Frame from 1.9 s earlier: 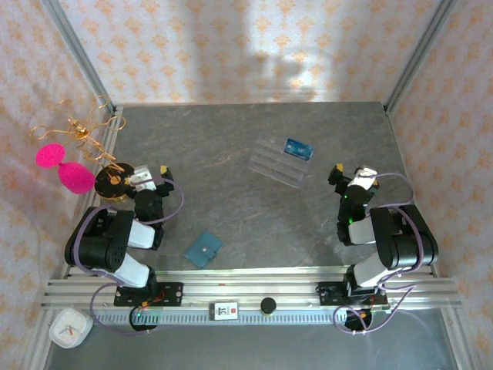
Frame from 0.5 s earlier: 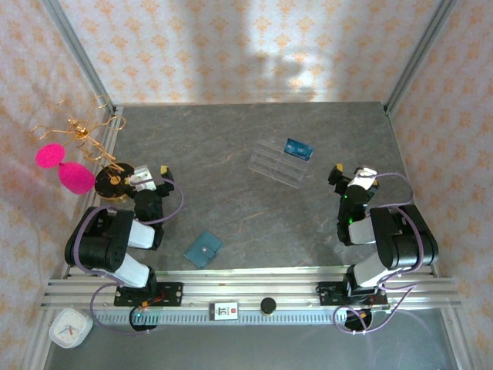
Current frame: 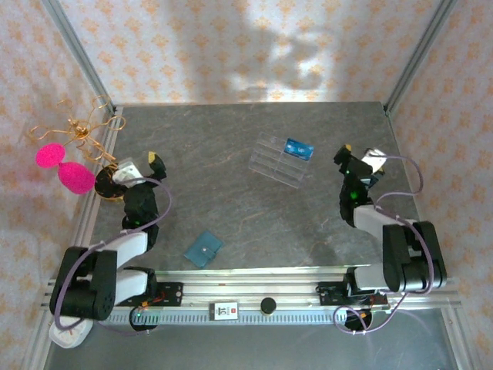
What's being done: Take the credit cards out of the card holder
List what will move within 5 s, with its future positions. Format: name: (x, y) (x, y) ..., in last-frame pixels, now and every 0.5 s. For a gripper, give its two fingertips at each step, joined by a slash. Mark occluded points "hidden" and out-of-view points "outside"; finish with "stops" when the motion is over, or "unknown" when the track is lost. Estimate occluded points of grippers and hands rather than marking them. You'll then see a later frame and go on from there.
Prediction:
clear acrylic card stand: (280, 160) (280, 160) (280, 160) (276, 159) (274, 159) (274, 158) (261, 165) (251, 173) stops
blue credit card: (299, 149) (299, 149) (299, 149) (295, 148) (293, 147) (293, 146) (277, 150) (267, 157) stops
robot's left gripper: (122, 165)/(149, 154) (126, 159)/(137, 144) (180, 159)/(191, 154) (187, 168)/(201, 162) (191, 170)/(205, 165) (193, 172)/(206, 168) (192, 174)/(206, 171) (189, 186)/(203, 182) (187, 200)/(202, 195) (189, 232)/(201, 226) (189, 245)/(200, 239)
robot's right gripper: (350, 148)/(373, 163) (335, 153)/(347, 169) (309, 164)/(319, 172) (302, 161)/(310, 166) (299, 163)/(310, 169) (295, 167)/(301, 171) (286, 169)/(291, 170) (273, 177)/(278, 178) (270, 182)/(284, 184) (233, 234)/(245, 230) (222, 240)/(231, 237)

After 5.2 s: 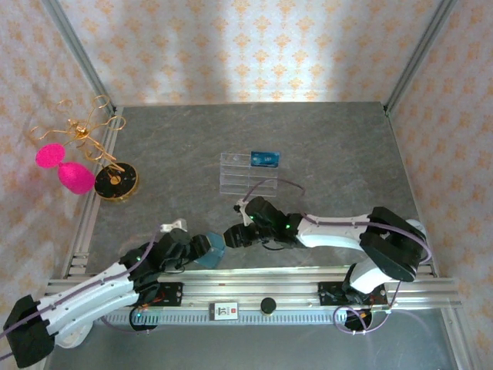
teal card holder: (211, 250) (234, 251) (234, 251) (235, 244) (237, 227) (238, 210) (238, 207) (238, 206) (242, 201) (240, 202) (239, 207)
robot's left gripper: (196, 248)/(207, 243) (221, 256)/(229, 253) (212, 255)/(220, 251) (216, 253)/(224, 250) (214, 240)/(225, 234) (217, 220)/(230, 220) (225, 212)/(230, 213) (229, 212)/(230, 212) (235, 203)/(235, 203) (231, 204)/(232, 204) (230, 205)/(230, 205)
robot's right gripper: (225, 239)/(234, 236) (238, 239)/(248, 237) (236, 246)/(247, 242) (237, 250)/(237, 250) (243, 236)/(243, 236) (253, 210)/(253, 210) (249, 208)/(249, 208) (248, 204)/(248, 204) (247, 184)/(259, 184) (237, 196)/(252, 194) (242, 198)/(246, 197)

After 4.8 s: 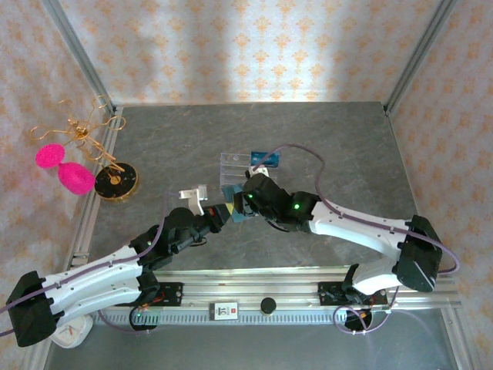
teal card holder: (238, 203) (240, 213) (244, 228) (237, 232) (242, 228) (243, 227) (243, 227) (244, 227) (247, 227) (251, 227) (252, 227)
robot's left gripper: (230, 205)/(230, 205) (230, 204)/(230, 204) (234, 230)/(234, 230) (219, 221)/(230, 216) (212, 225)/(225, 221) (217, 223)/(229, 220) (217, 217)/(228, 215) (218, 221)/(230, 220) (224, 220)/(233, 219) (228, 221)/(232, 220) (232, 222)/(237, 221)
robot's right gripper: (239, 198)/(250, 196) (250, 199)/(250, 199) (269, 225)/(269, 225) (251, 223)/(251, 223) (266, 221)/(266, 221) (282, 226)/(282, 226) stops

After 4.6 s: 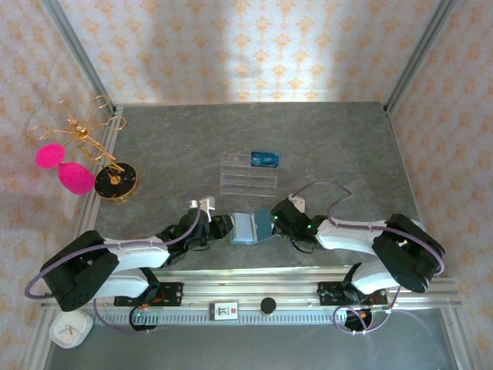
robot's left gripper: (229, 221)/(233, 220) (234, 221)/(237, 220) (236, 220)/(236, 220) (237, 219)/(237, 219) (242, 217)/(242, 217) (266, 216)/(266, 216) (269, 222)/(269, 222) (269, 222)/(269, 222) (242, 204)/(248, 203) (226, 224)/(232, 223) (225, 222)/(232, 221)
robot's right gripper: (281, 224)/(281, 224) (279, 224)/(279, 224) (274, 220)/(279, 221) (280, 205)/(294, 207) (247, 208)/(261, 205) (253, 209)/(258, 208) (268, 213)/(268, 213) (276, 228)/(276, 228) (279, 228)/(279, 228) (277, 227)/(277, 227) (258, 220)/(271, 219)

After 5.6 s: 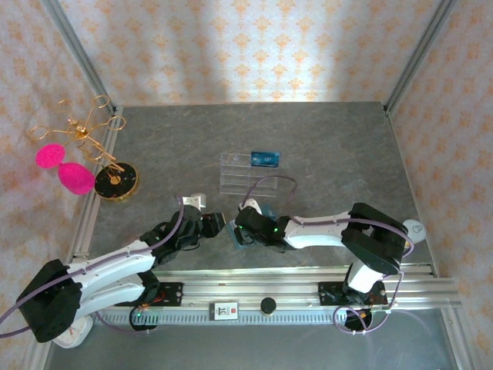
teal card holder: (251, 227) (251, 228) (250, 230) (251, 231) (254, 231) (254, 231) (249, 232) (245, 233) (243, 234) (245, 237) (247, 234)
robot's left gripper: (214, 218)/(222, 217) (213, 222)/(221, 221) (220, 225)/(226, 225) (223, 230)/(227, 229) (228, 228)/(234, 227) (235, 226)/(241, 226) (218, 217)/(227, 215) (207, 221)/(217, 219) (217, 224)/(220, 224) (231, 233)/(231, 233) (234, 232)/(234, 232)
robot's right gripper: (241, 231)/(255, 224) (238, 229)/(249, 224) (247, 226)/(247, 226) (248, 229)/(248, 229) (247, 230)/(250, 230) (247, 232)/(261, 231) (235, 234)/(251, 230) (230, 234)/(242, 229) (240, 232)/(241, 232) (242, 233)/(245, 233) (268, 227)/(279, 229)

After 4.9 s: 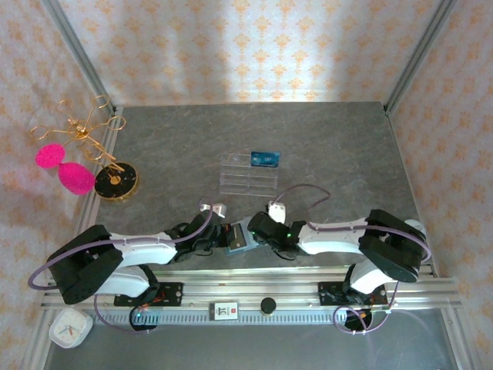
robot's left gripper: (234, 232)/(234, 232) (237, 230)/(237, 230) (229, 231)/(230, 231) (222, 228)/(222, 228) (229, 227)/(229, 227) (227, 230)/(227, 230) (227, 230)/(228, 230) (227, 230)/(228, 230) (227, 229)/(227, 229) (235, 230)/(235, 230) (236, 231)/(236, 231)
robot's right gripper: (259, 228)/(268, 229) (265, 211)/(272, 211) (251, 230)/(252, 230) (256, 228)/(258, 229) (246, 230)/(254, 230) (243, 227)/(248, 227) (240, 228)/(245, 228) (241, 229)/(245, 229) (246, 227)/(252, 227) stops

